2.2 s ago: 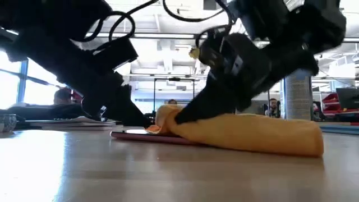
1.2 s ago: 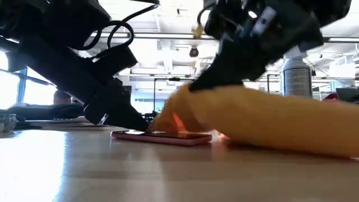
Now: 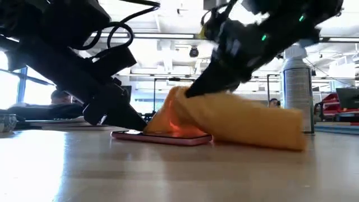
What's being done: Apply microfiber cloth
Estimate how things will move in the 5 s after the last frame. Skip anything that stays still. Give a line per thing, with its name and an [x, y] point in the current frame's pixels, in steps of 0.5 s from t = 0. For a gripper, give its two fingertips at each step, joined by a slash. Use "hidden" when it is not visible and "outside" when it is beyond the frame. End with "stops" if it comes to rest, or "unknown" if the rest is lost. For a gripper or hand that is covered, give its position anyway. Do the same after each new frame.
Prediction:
orange microfiber cloth: [225, 119] [237, 130] [237, 131] [235, 128] [236, 128] [215, 130] [195, 133] [201, 138] [201, 137] [196, 136] [199, 135]
pink smartphone: [162, 137] [154, 138] [153, 139] stops
right gripper: [185, 95]/[187, 91] [170, 122]/[172, 118] [168, 120]/[170, 116] [169, 110]/[172, 107] [172, 115]/[175, 111] [144, 111]/[147, 107] [118, 117]/[121, 113] [113, 131]/[115, 126] [116, 132]/[118, 127] [118, 131]/[120, 127] [122, 129]/[124, 124]

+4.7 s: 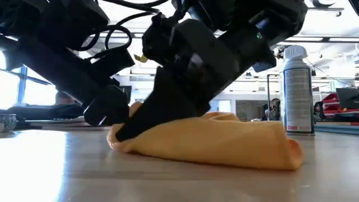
orange microfiber cloth: [208, 139] [193, 133] [229, 126] [192, 104] [181, 104] [158, 124] [158, 126] [153, 126] [157, 124] stops
pink smartphone: [150, 139] [150, 139] [150, 139] [150, 139] [151, 139] [158, 139] [159, 139] [156, 140] [153, 140] stops
left gripper: [145, 131]/[147, 128] [146, 131]/[148, 128] [144, 130]/[145, 128] [129, 77]/[131, 74] [114, 101]/[117, 98] [145, 137]/[148, 133] [144, 135]/[148, 130] [141, 139]/[144, 135] stops
right gripper: [116, 139]/[118, 134] [126, 122]/[128, 118] [139, 95]/[142, 91] [172, 72]/[175, 68] [158, 81]/[160, 78] [126, 115]/[128, 112] [133, 120]/[135, 117] [128, 125]/[130, 121] [136, 127]/[139, 123] stops

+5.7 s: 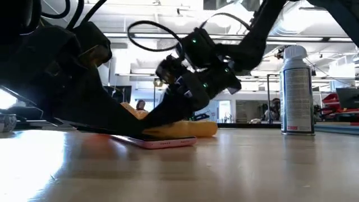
orange microfiber cloth: [158, 124] [164, 117] [170, 109] [176, 102] [174, 110] [172, 119] [181, 110] [245, 94] [326, 107] [341, 120] [331, 126]
pink smartphone: [153, 139] [156, 139] [160, 138] [164, 138] [165, 136] [167, 134] [169, 132] stops
left gripper: [140, 137]/[142, 134] [134, 96]/[137, 92] [129, 54]/[131, 51] [124, 13]/[125, 10] outside outside outside [104, 0]/[107, 0] [103, 0]/[105, 0] [101, 0]/[103, 0] [96, 0]/[99, 0]
right gripper: [137, 126]/[139, 122] [145, 107]/[147, 104] [153, 89]/[156, 85] [162, 71]/[164, 67] [160, 91]/[163, 88] [159, 111]/[162, 108] [168, 97]/[171, 94] [234, 62]/[237, 60] [325, 75]/[329, 73] [350, 92]/[352, 90] [322, 111]/[324, 110]

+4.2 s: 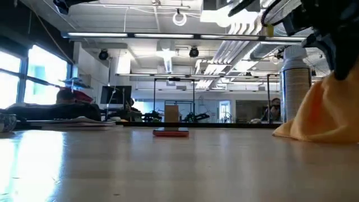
orange microfiber cloth: [334, 112] [346, 125] [321, 127] [294, 124] [287, 125] stops
white spray can: [297, 91] [297, 91] [294, 92] [282, 94] [273, 96] stops
left gripper: [102, 0]/[104, 0] [100, 0]/[102, 0] [94, 0]/[96, 0] [98, 0]/[100, 0] [101, 0]/[103, 0] [105, 0]/[107, 0] [109, 0]/[111, 0] [108, 0]/[110, 0] [107, 0]/[109, 0] outside outside
right gripper: [338, 79]/[342, 77] [358, 100]/[358, 98] [297, 119]/[301, 118] [275, 117]/[279, 117] [267, 117]/[273, 118] [272, 96]/[284, 96] [268, 54]/[296, 62] [279, 46]/[298, 65] [290, 39]/[301, 68] [288, 45]/[301, 69] [288, 45]/[301, 69]

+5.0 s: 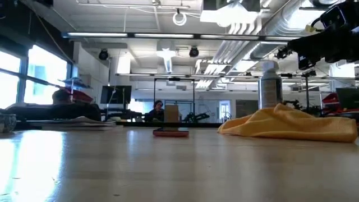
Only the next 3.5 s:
left gripper: outside [61, 9]/[43, 6] [83, 31]/[80, 29] [96, 51]/[95, 48] stops

